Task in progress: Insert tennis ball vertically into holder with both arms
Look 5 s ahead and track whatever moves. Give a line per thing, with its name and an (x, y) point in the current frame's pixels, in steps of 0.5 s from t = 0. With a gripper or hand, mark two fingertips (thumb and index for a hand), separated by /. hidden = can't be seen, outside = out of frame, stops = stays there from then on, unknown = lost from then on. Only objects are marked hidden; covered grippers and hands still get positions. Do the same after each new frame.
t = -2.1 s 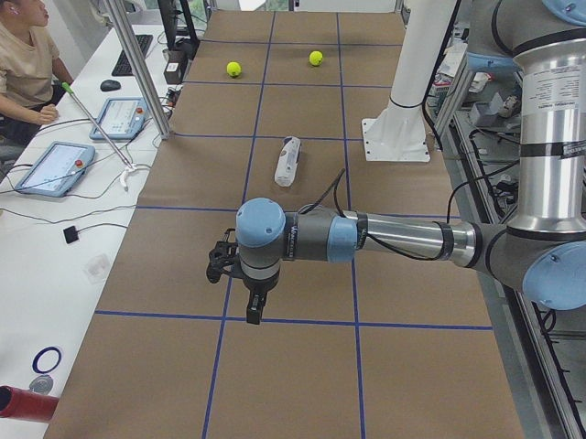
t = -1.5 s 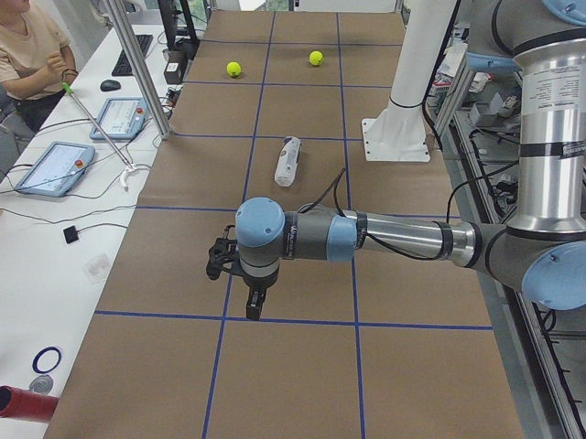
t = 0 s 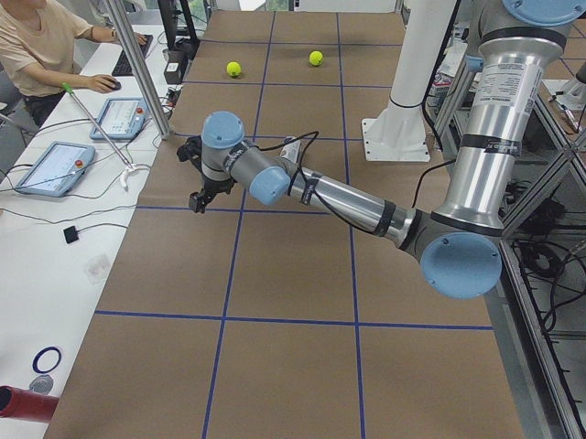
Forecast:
clear tennis ball can: (287, 161) (287, 161) (287, 161) (287, 161) (287, 161) (287, 161) (287, 161) (287, 161) (286, 161) (283, 152) (280, 139)
human hand on the left: (111, 80)/(119, 82) (111, 80)/(119, 82) (111, 80)/(119, 82) (111, 80)/(119, 82) (111, 80)/(120, 82) (112, 80)/(120, 82) (111, 80)/(119, 82) (110, 79)/(118, 82) (109, 79)/(116, 81) (104, 76)/(112, 78) (99, 73)/(107, 75)
human hand on the right: (137, 39)/(146, 41) (137, 39)/(146, 41) (137, 39)/(146, 41) (137, 39)/(146, 41) (137, 39)/(146, 41) (137, 39)/(146, 41) (137, 39)/(146, 41) (137, 39)/(146, 41) (125, 39)/(134, 40) (103, 47)/(107, 48) (81, 57)/(79, 62)
robot's left gripper: (203, 211)/(226, 194) (230, 150)/(254, 143) (255, 131)/(277, 133) (272, 130)/(294, 133) (281, 133)/(302, 137) (282, 136)/(302, 139) (283, 142)/(303, 145) (282, 145)/(301, 148) (280, 145)/(300, 148) (279, 145)/(297, 149) (278, 136)/(295, 140)

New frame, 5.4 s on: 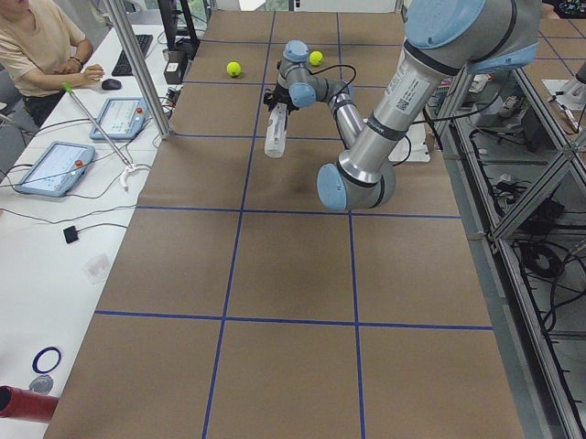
clear tennis ball can: (277, 129) (274, 112) (269, 100) (259, 98) (259, 103) (262, 113) (262, 116) stops
human hand on the left: (94, 70)/(103, 72) (60, 37)/(59, 34) (36, 15)/(29, 10) (34, 18)/(26, 12) (33, 18)/(25, 12) (32, 16)/(24, 11) (32, 16)/(24, 10) (32, 16)/(25, 10) (38, 14)/(33, 8) (43, 11)/(41, 6) (48, 9)/(49, 4)
human hand on the right: (63, 66)/(56, 72) (69, 64)/(65, 71) (74, 63)/(71, 69) (75, 61)/(72, 68) (75, 60)/(72, 68) (75, 60)/(72, 68) (75, 60)/(72, 68) (75, 60)/(72, 68) (74, 62)/(71, 70) (73, 64)/(70, 72) (72, 66)/(69, 74)
robot's left gripper: (271, 111)/(288, 115) (267, 82)/(285, 83) (259, 75)/(276, 74) (248, 76)/(265, 72) (249, 81)/(266, 75) (251, 95)/(267, 89) (251, 103)/(267, 96) stops
robot's right gripper: (300, 8)/(301, 0) (300, 8)/(300, 0) (299, 8)/outside (299, 7)/outside (299, 7)/outside (298, 7)/outside (298, 7)/outside (297, 6)/outside (296, 10)/(295, 6) (299, 27)/(297, 21) (306, 47)/(305, 39)

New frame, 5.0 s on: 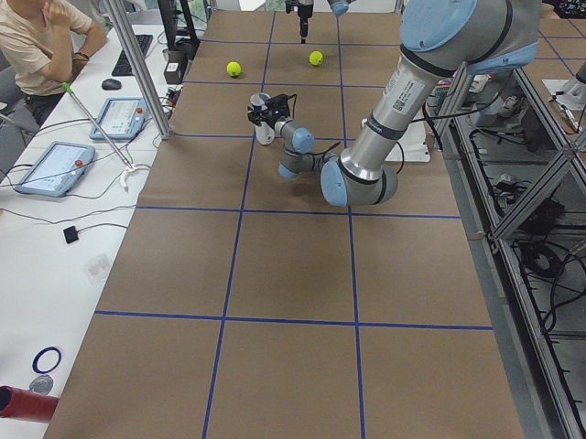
yellow tennis ball: (316, 59) (316, 59) (316, 59) (316, 59) (301, 59) (285, 59) (269, 59) (262, 67) (258, 75) (259, 83) (263, 117)
human hand on the left: (48, 9)/(49, 4) (67, 18)/(70, 15) (86, 27)/(92, 26) (105, 36)/(113, 38) (88, 44)/(96, 48) (69, 52)/(76, 58) (50, 60)/(56, 68) (53, 66)/(59, 73) (57, 72)/(64, 78) (59, 80)/(66, 84) (58, 81)/(65, 87)
robot's right gripper: (306, 47)/(305, 39) (313, 58)/(312, 49) (317, 63)/(316, 54) (319, 65)/(317, 58) (302, 72)/(301, 65) (275, 73)/(276, 65) (265, 65)/(267, 58) (255, 73)/(259, 65) (255, 82)/(259, 74) stops

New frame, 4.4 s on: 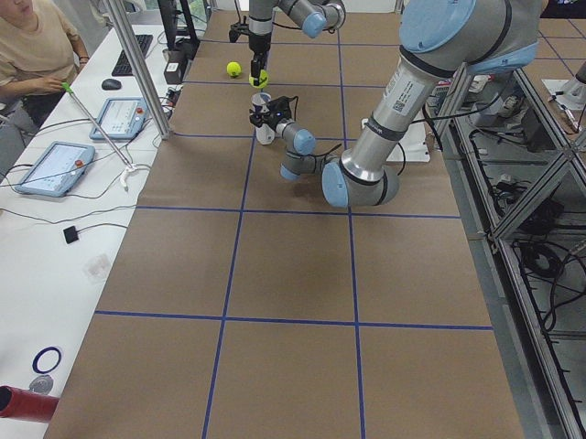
yellow tennis ball: (258, 79) (263, 113) (266, 135) stops
yellow tennis ball: (233, 69) (233, 69) (233, 69) (233, 69) (233, 69) (233, 69) (233, 69) (233, 69) (228, 65) (229, 59) (241, 55)
robot's right gripper: (255, 85)/(260, 76) (254, 85)/(261, 74) (247, 75)/(251, 64) (235, 51)/(235, 39) (226, 52)/(224, 41) (229, 60)/(226, 50) (235, 70)/(232, 59) (240, 75)/(236, 64) (234, 71)/(232, 63) (229, 64)/(230, 58) (244, 59)/(246, 54)

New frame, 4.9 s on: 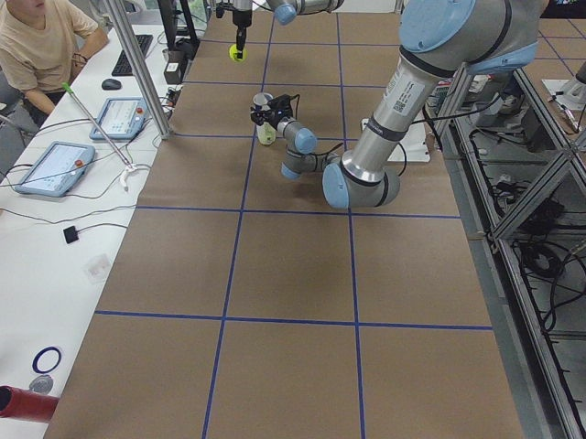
yellow tennis ball: (238, 53) (248, 61) (258, 70) (265, 82) (265, 110) (265, 123) stops
human hand on the right: (73, 66)/(70, 73) (73, 66)/(70, 73) (73, 66)/(70, 73) (73, 66)/(70, 73) (73, 66)/(70, 73) (73, 66)/(70, 73) (73, 67)/(70, 74) (73, 52)/(73, 58) (73, 36)/(78, 40) (101, 31)/(108, 34) (123, 29)/(132, 30)
robot's left gripper: (253, 108)/(271, 100) (253, 108)/(271, 100) (253, 108)/(271, 101) (253, 108)/(271, 101) (253, 108)/(271, 101) (253, 108)/(271, 101) (252, 96)/(271, 89) (246, 91)/(266, 84) (236, 103)/(256, 96) (213, 123)/(234, 116) (188, 168)/(212, 155)
robot's right gripper: (239, 58)/(241, 53) (253, 68)/(256, 62) (265, 81)/(269, 74) (266, 83)/(269, 75) (265, 82)/(269, 72) (261, 78)/(263, 67) (246, 57)/(247, 47) (241, 36)/(240, 26) (255, 18)/(252, 9) (274, 6)/outside (284, 4)/outside

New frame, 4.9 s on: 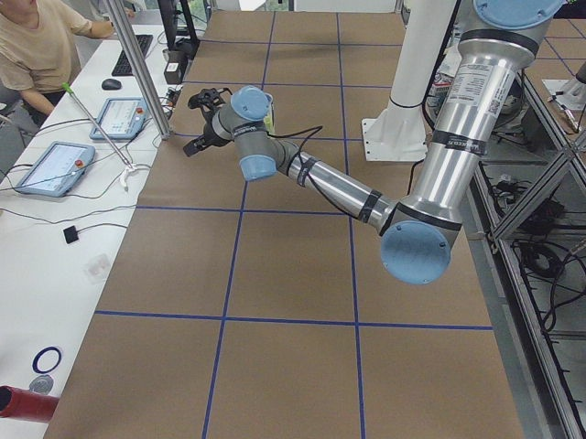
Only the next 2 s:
human hand on the right: (121, 28)/(130, 29) (129, 30)/(138, 31) (137, 31)/(147, 33) stops
robot's left gripper: (190, 152)/(214, 141) (200, 222)/(223, 202) (234, 283)/(246, 253) (254, 323)/(262, 289) (260, 326)/(267, 291)

